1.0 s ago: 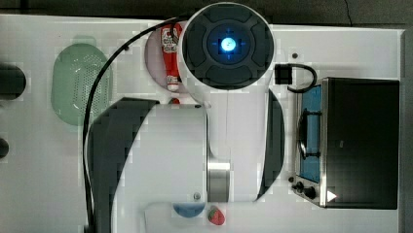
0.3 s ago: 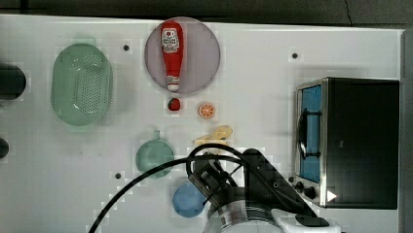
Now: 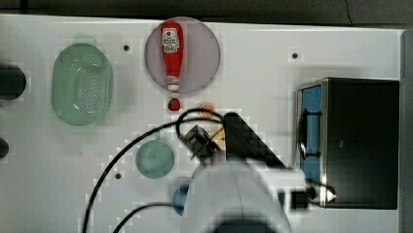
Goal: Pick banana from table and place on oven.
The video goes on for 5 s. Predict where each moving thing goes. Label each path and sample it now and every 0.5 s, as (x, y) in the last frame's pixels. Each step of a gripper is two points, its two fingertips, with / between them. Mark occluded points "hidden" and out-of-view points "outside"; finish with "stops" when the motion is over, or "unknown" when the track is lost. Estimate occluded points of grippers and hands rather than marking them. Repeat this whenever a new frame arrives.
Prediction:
peeled yellow banana: (214, 140) hidden (214, 140) (214, 140) hidden hidden hidden hidden (268, 125) (326, 123) (379, 129)
gripper: (237, 175)/(206, 140) (232, 155)/(209, 129) (230, 149)/(211, 127) (225, 154)/(207, 134) (221, 152)/(206, 135) (215, 145)/(207, 137) (219, 135)/(211, 127) (226, 138)/(215, 125) (261, 131)/(250, 116) (318, 144)/(309, 130) (377, 148)/(366, 136)

